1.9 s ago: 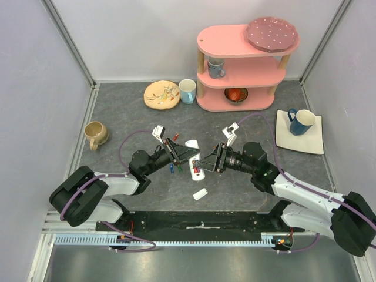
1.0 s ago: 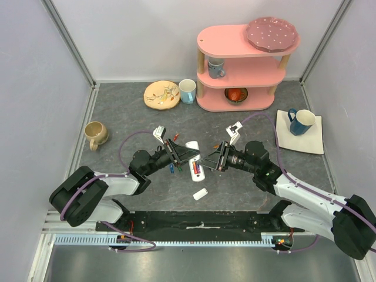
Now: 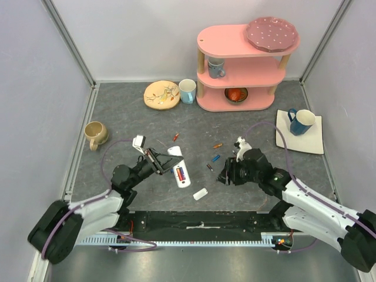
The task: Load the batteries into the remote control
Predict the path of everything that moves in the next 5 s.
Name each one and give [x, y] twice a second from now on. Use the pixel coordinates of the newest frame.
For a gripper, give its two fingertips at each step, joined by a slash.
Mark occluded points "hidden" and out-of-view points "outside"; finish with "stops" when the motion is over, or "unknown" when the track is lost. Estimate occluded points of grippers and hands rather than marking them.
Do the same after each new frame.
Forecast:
white battery cover: [200, 194] [200, 194] [200, 194] [200, 194] [202, 192] [209, 184] [216, 178] hidden [230, 171] stops
robot's left gripper: [183, 157]/[182, 157] [179, 163]/[179, 163] [179, 163]/[179, 163] [179, 163]/[179, 163] [179, 163]/[179, 163] [179, 163]/[179, 163] stops
robot's right gripper: [216, 179]/[225, 178] [206, 189]/[212, 186] [205, 188]/[211, 184] [204, 191]/[208, 188] [206, 188]/[207, 187] [212, 180]/[212, 180] [229, 177]/[229, 177] [234, 171]/[238, 174] [227, 162]/[237, 163] [225, 168]/[233, 165] [225, 170]/[232, 167]

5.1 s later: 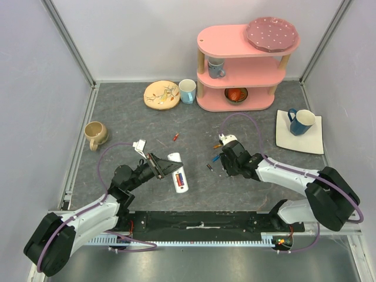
white battery cover: [230, 171] [229, 171] [228, 171] [227, 172] [231, 168] [239, 162] [239, 165] [236, 167] [234, 168] stops
robot's right gripper: [226, 170]/[233, 167] [227, 171]/[234, 169] [227, 170]/[233, 168] [229, 168]/[229, 168] [231, 167]/[231, 167] [243, 155]/[243, 155] [239, 161]/[239, 161] [234, 166]/[234, 165] [223, 165]/[232, 161] [227, 171]/[237, 168] [228, 170]/[238, 168]

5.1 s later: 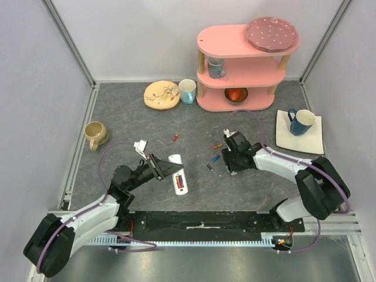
white remote control: [178, 175] [179, 175] [184, 170] [191, 164] stops
white battery cover: [232, 169] [232, 168] [219, 166] [205, 166] [200, 167] [200, 167] [198, 168] stops
robot's left gripper: [182, 165]/[183, 165] [183, 166]/[183, 166] [187, 161]/[187, 160] [195, 154]/[195, 153] stops
robot's right gripper: [228, 170]/[238, 168] [231, 170]/[235, 168] [221, 162]/[226, 160] [202, 169]/[206, 167] [198, 169]/[202, 167] [198, 169]/[202, 167] [197, 169]/[202, 167] [197, 170]/[201, 167] [196, 169]/[201, 167] [196, 169]/[202, 166] [195, 170]/[205, 165]

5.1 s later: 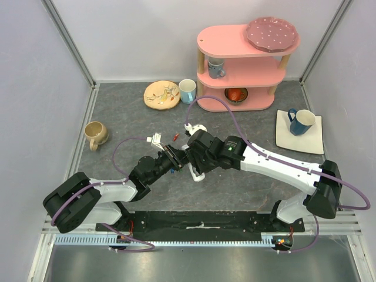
white remote control: [193, 162] [194, 163] [195, 164] [196, 168] stops
white battery cover: [196, 169] [197, 170] [197, 172] [197, 175] stops
robot's left gripper: [196, 154]/[197, 153] [198, 154]/[199, 153] [198, 156]/[199, 155] [200, 160]/[201, 159] stops
robot's right gripper: [194, 170]/[205, 164] [191, 169]/[204, 162] [196, 163]/[211, 156] [207, 168]/[221, 162] [200, 174]/[211, 168] [197, 178]/[206, 174] [197, 177]/[203, 174] [196, 177]/[201, 174] [195, 176]/[199, 174] stops

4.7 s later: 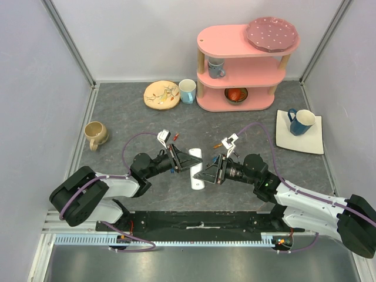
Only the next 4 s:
white remote control: [196, 169] [197, 168] [197, 167] [201, 171] hidden [253, 141] [251, 141] [249, 139] [248, 139]
robot's left gripper: [202, 161]/[202, 160] [203, 160]/[203, 160] [203, 159]/[203, 158] [200, 151]/[199, 148] [180, 152]/[184, 147] [173, 160]/[180, 156] [171, 165]/[179, 162] [170, 166]/[178, 163] [166, 170]/[177, 165]
robot's right gripper: [195, 176]/[196, 175] [194, 176]/[196, 175] [193, 174]/[194, 174] [198, 177]/[199, 177] [240, 148]/[244, 147] [260, 152]/[263, 151] [255, 155]/[258, 154] [249, 157]/[259, 153] [237, 141]/[252, 140]

